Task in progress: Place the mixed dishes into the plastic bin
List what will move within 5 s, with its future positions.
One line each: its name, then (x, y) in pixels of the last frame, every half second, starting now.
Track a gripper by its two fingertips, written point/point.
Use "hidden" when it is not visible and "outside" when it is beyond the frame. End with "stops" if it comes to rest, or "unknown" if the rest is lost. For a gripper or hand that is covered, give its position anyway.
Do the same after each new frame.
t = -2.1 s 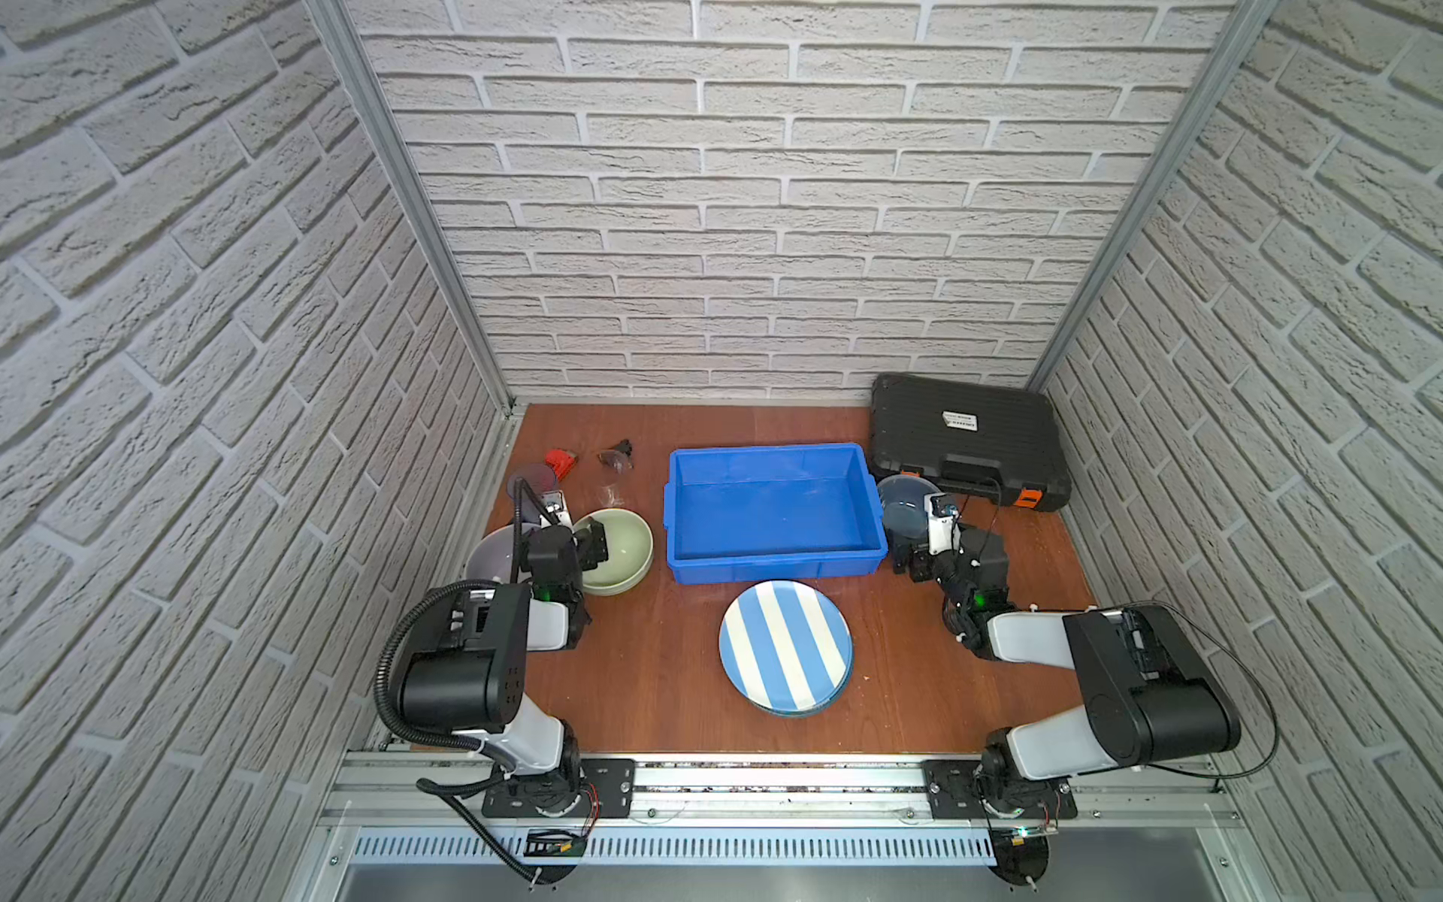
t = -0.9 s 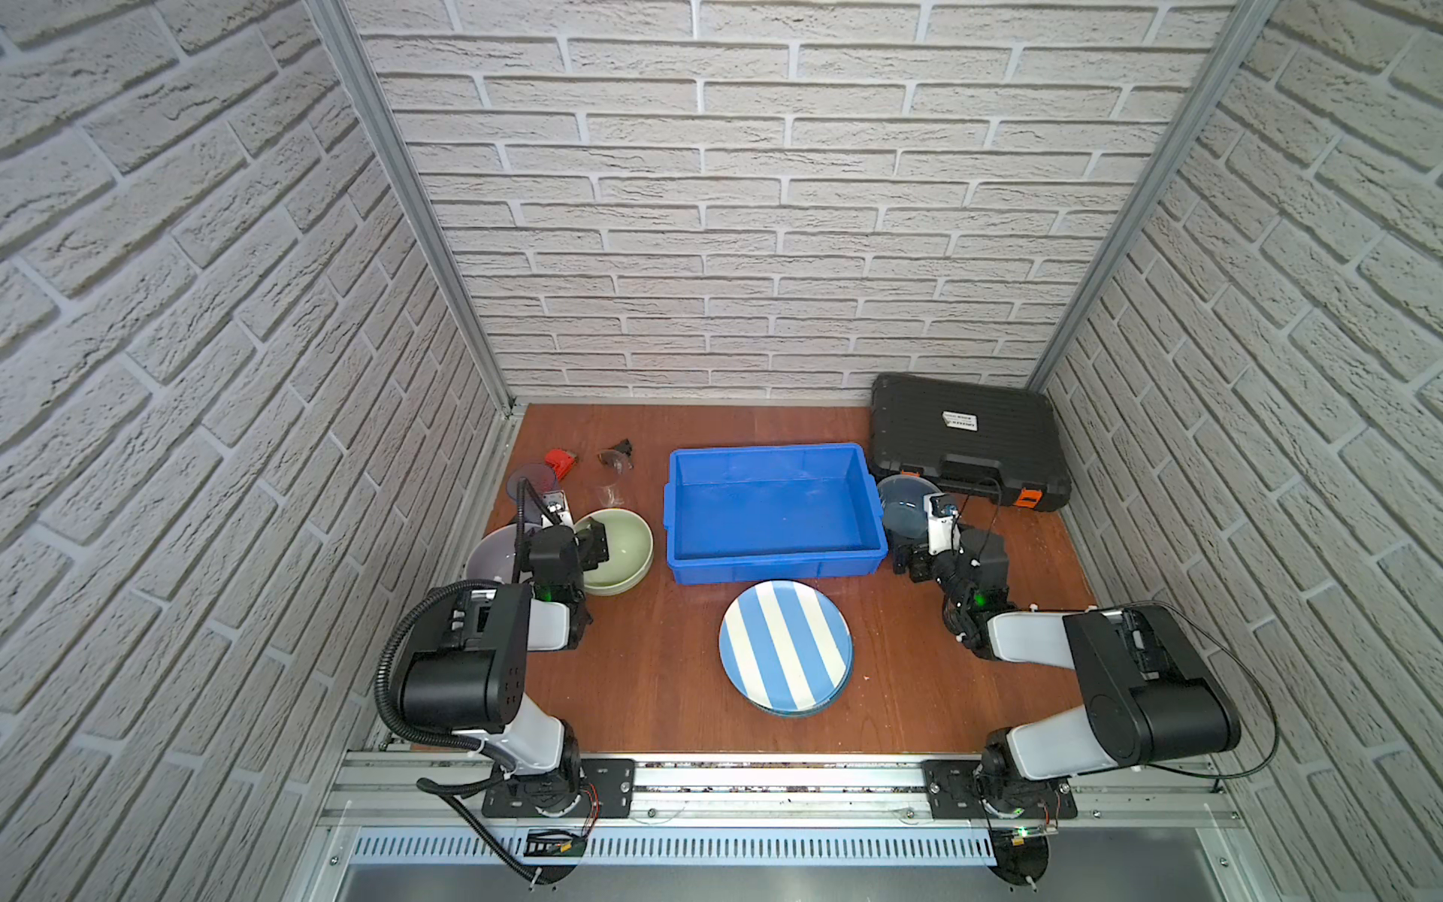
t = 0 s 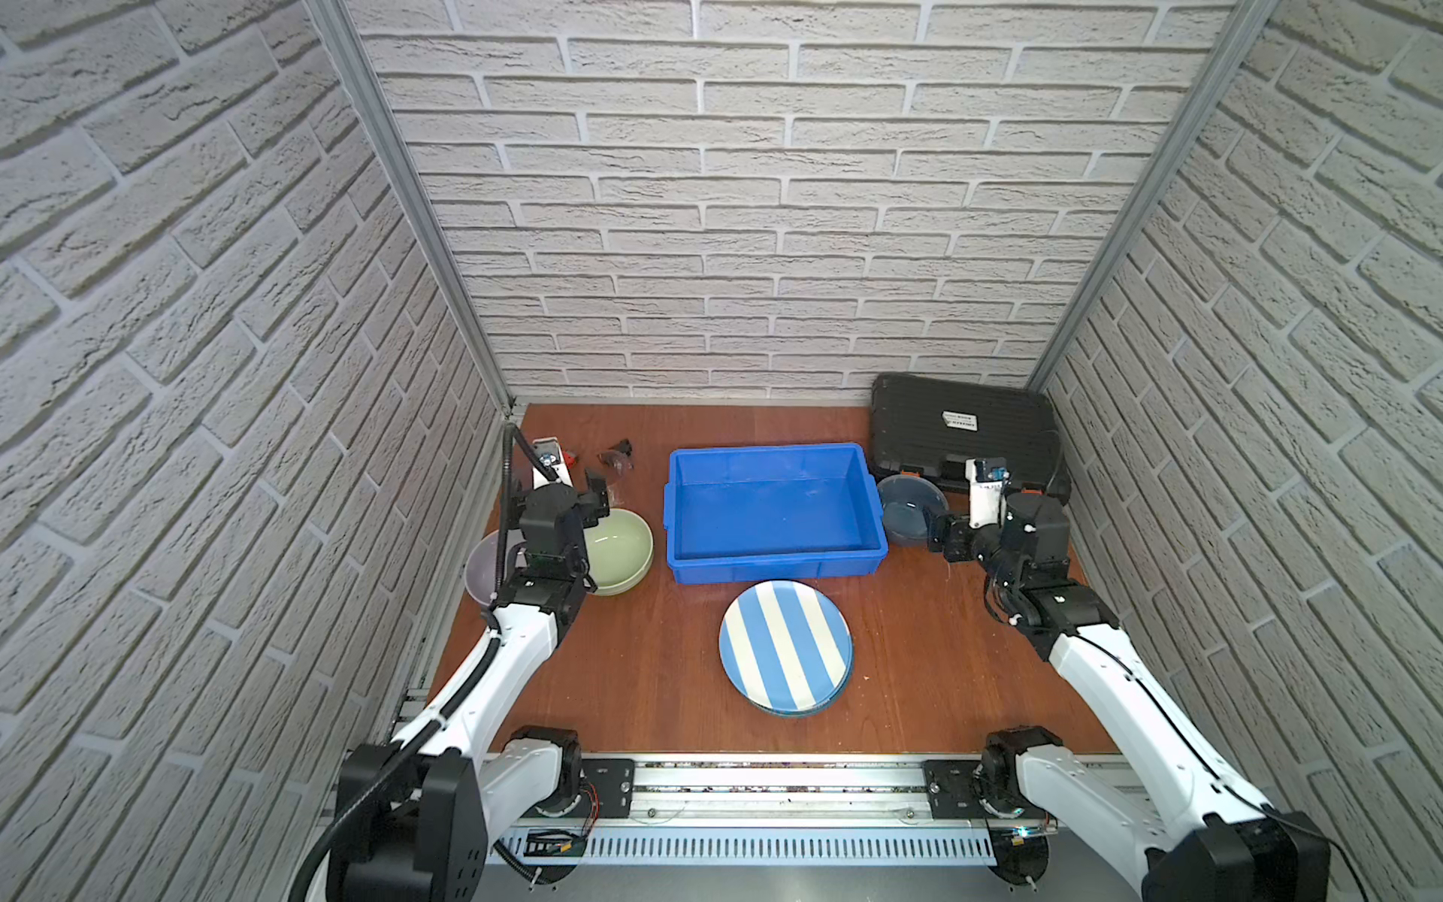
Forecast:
robot's left gripper: (520, 484)/(580, 469) (578, 529)/(637, 522) (661, 607)/(700, 608) (688, 635)/(717, 633) (703, 646)/(719, 644) (713, 651)/(726, 650) (716, 651)/(724, 650) (716, 642)/(720, 641) (715, 643)/(718, 643) (720, 651)/(722, 651) (725, 662)/(726, 662)
robot's right gripper: (924, 503)/(973, 499) (910, 537)/(946, 537) (871, 595)/(896, 592) (858, 624)/(879, 621) (847, 633)/(864, 631) (842, 646)/(855, 644) (835, 648)/(844, 648) (830, 644)/(838, 644) (828, 645)/(835, 645) (834, 646)/(841, 646) (828, 631)/(834, 631)

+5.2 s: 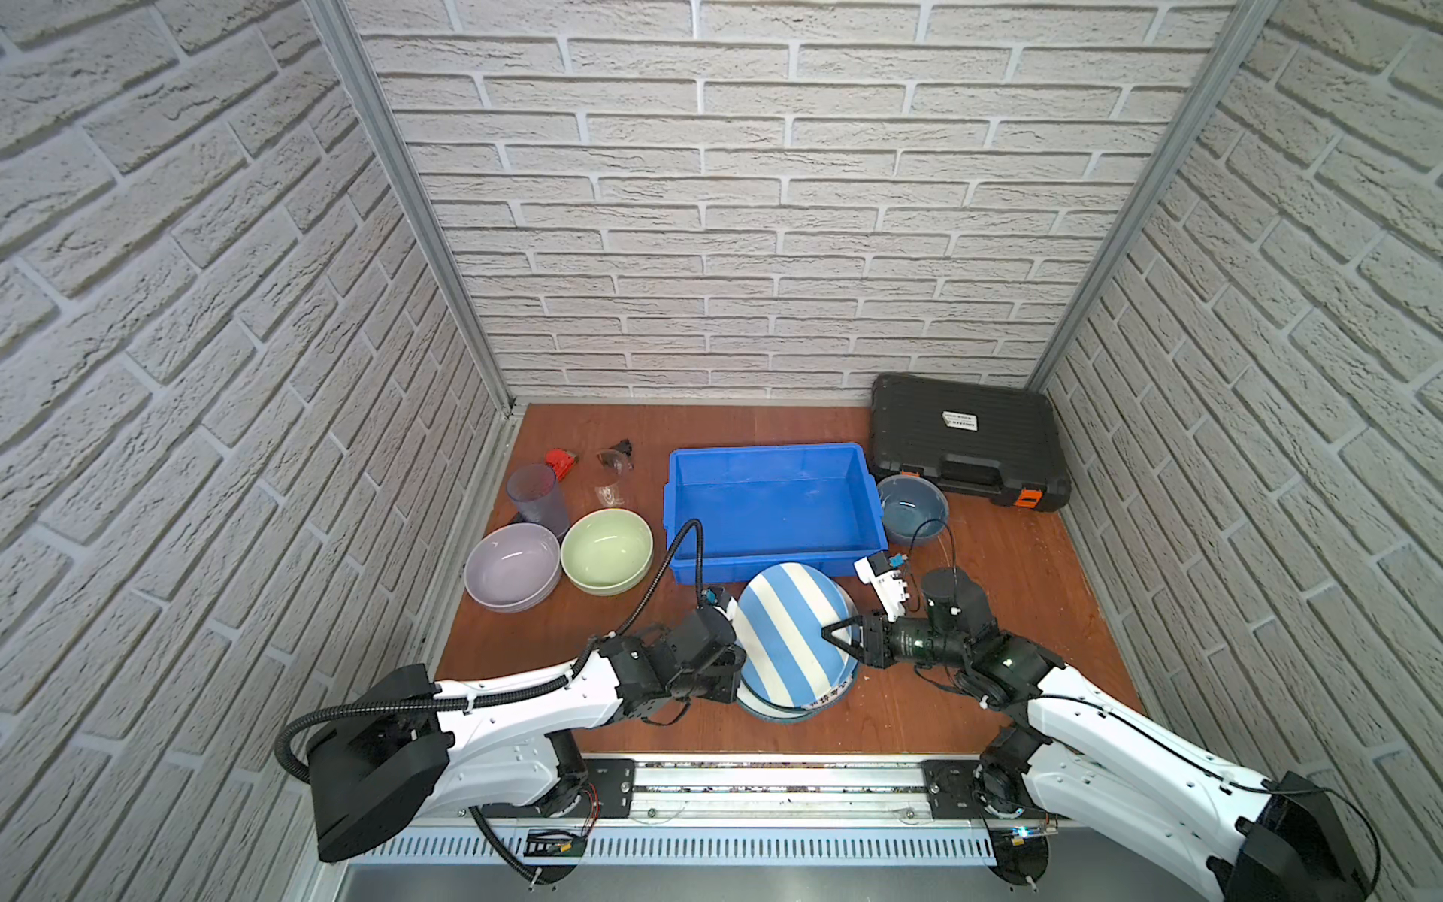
blue and white striped plate: (794, 636) (795, 634) (793, 608) (799, 548) (780, 499) (746, 498) (734, 505) (728, 511) (730, 514) stops
robot's left gripper: (738, 670)/(738, 670) (734, 667)/(735, 667) (693, 649)/(710, 649) (677, 640)/(705, 639) (642, 605)/(677, 596) (634, 558)/(659, 549) (654, 549)/(668, 545) (662, 552)/(674, 549) stops
robot's right gripper: (821, 631)/(826, 630) (826, 631)/(828, 631) (828, 613)/(829, 612) (834, 545)/(836, 545) (812, 495)/(814, 495) (771, 493)/(772, 494) (759, 506)/(761, 507) (752, 508)/(754, 509) (755, 518)/(762, 520) (762, 525)/(773, 528) (766, 529)/(782, 532)

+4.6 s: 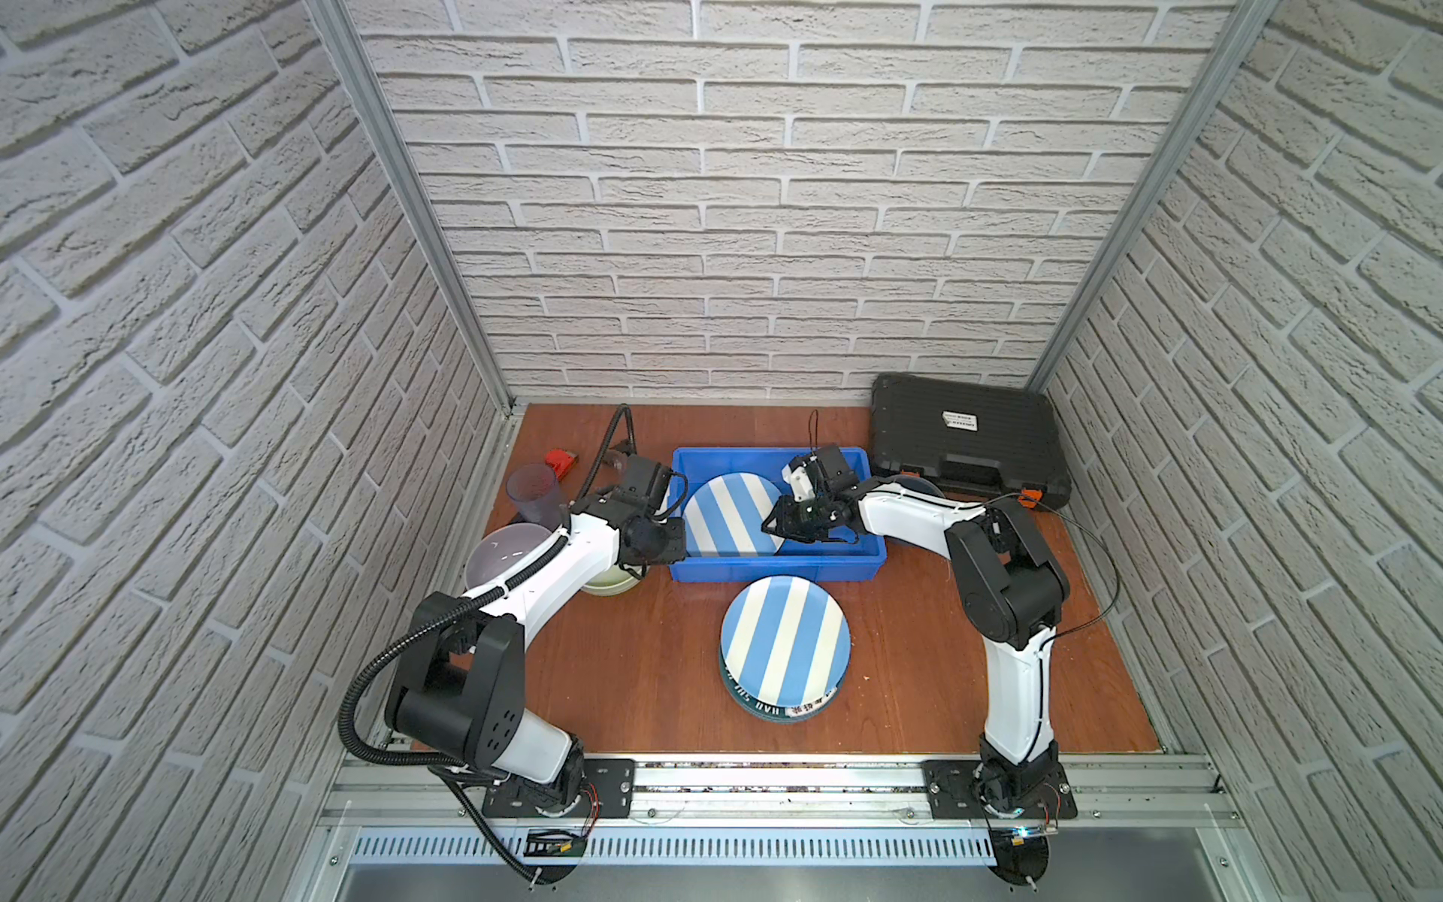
robot's left gripper: (669, 550)/(676, 549) (670, 549)/(680, 547) (666, 539)/(686, 536) (669, 535)/(697, 533) (717, 598)/(736, 601) (718, 628)/(732, 630) (721, 630)/(730, 631) (735, 627)/(741, 627) stops
robot's right gripper: (762, 525)/(774, 527) (765, 527)/(783, 531) (775, 520)/(797, 523) (793, 494)/(815, 494) (835, 569)/(853, 567) (850, 629)/(866, 628) (838, 633)/(852, 633) (836, 631)/(848, 631) (860, 623)/(878, 623) (851, 627)/(864, 628) (846, 624)/(853, 624)

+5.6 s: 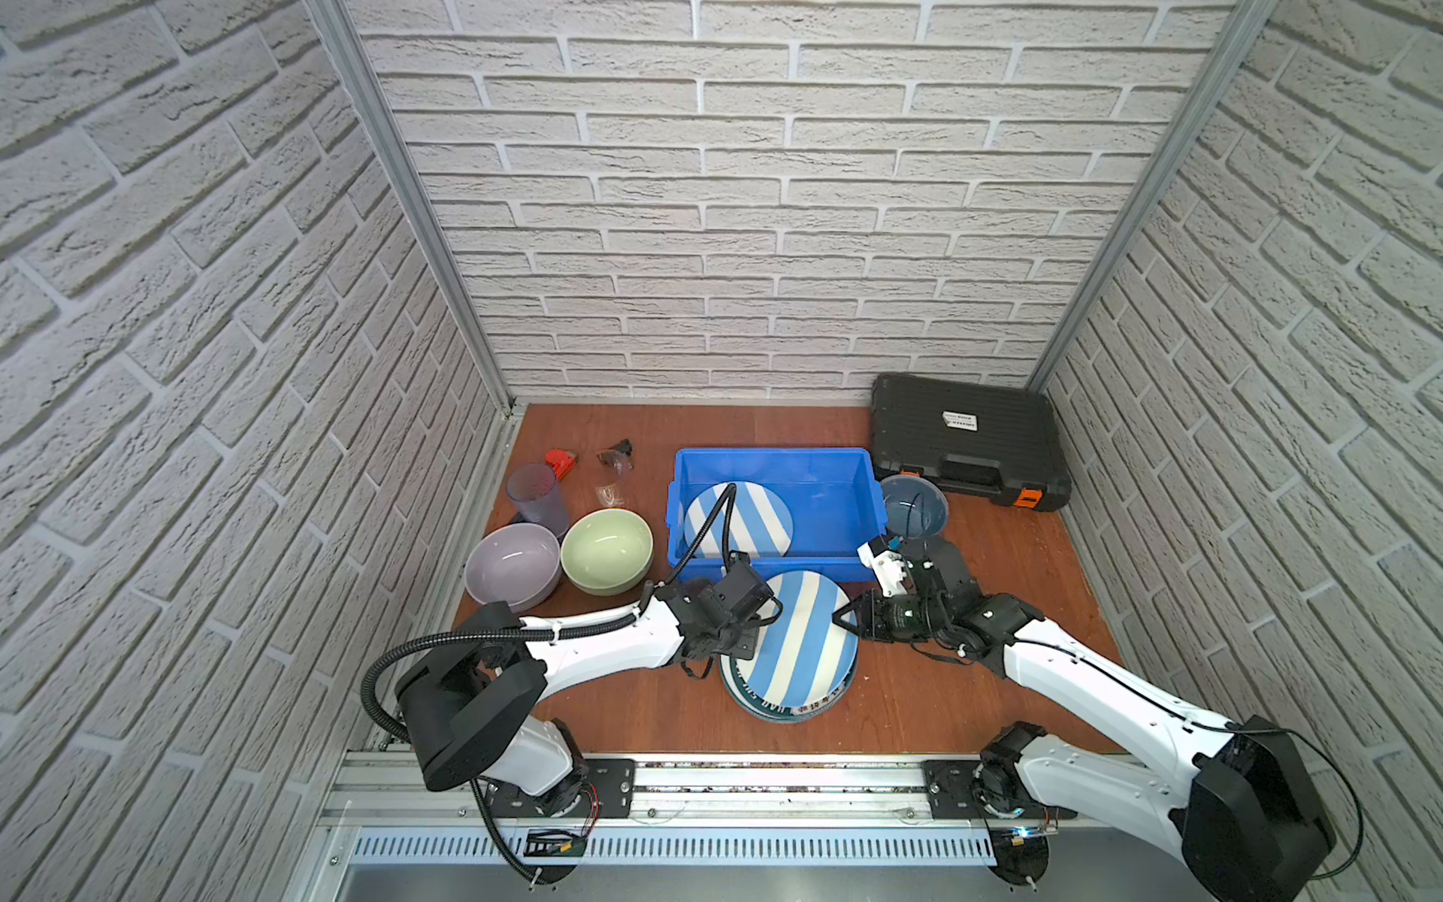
blue and white striped plate: (796, 638) (794, 638) (795, 635) (787, 589) (768, 530) (751, 498) (743, 508) (740, 513) stops
robot's left gripper: (736, 630)/(741, 631) (732, 630)/(741, 631) (701, 602)/(732, 603) (645, 576)/(676, 569) (647, 567)/(671, 562) (656, 550)/(672, 548) (666, 551)/(676, 549) stops
robot's right gripper: (832, 616)/(836, 617) (830, 614)/(831, 614) (832, 610)/(833, 611) (826, 566)/(828, 566) (810, 500)/(812, 500) (785, 479)/(786, 480) (776, 488)/(777, 488) (767, 496)/(771, 498) (770, 506)/(781, 509) (773, 517)/(790, 521) (770, 519)/(791, 522)

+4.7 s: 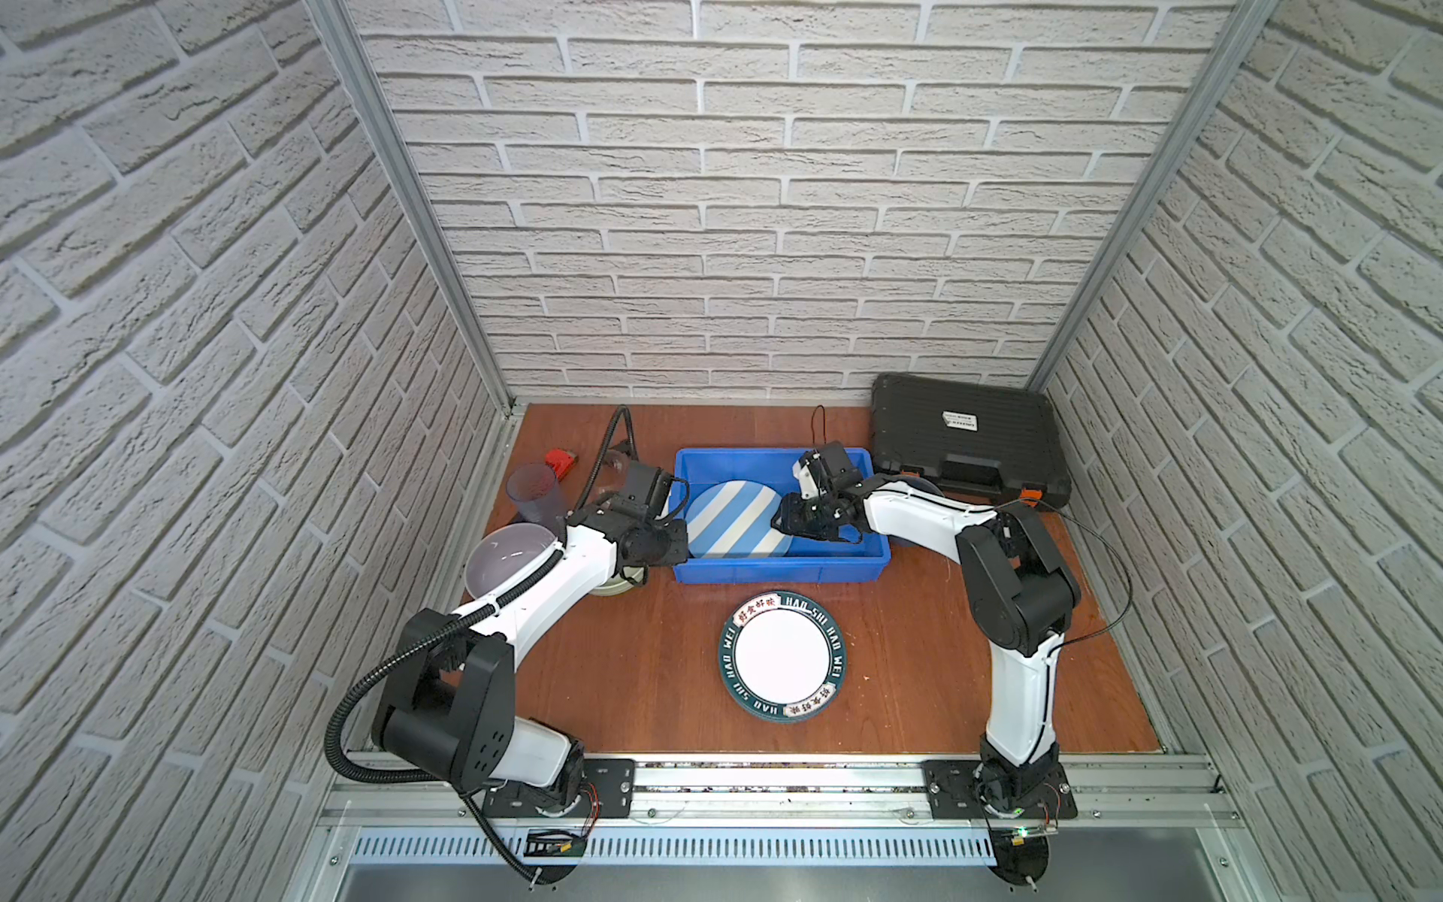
robot's left gripper: (670, 548)/(678, 547) (670, 549)/(679, 547) (666, 541)/(686, 537) (654, 537)/(681, 533) (680, 587)/(707, 588) (702, 638)/(719, 639) (716, 650)/(728, 651) stops
robot's right gripper: (771, 520)/(790, 523) (768, 523)/(791, 526) (764, 522)/(789, 525) (783, 490)/(809, 490) (825, 556)/(843, 553) (852, 632)/(867, 631) (848, 644)/(861, 644) (836, 647)/(848, 648) stops

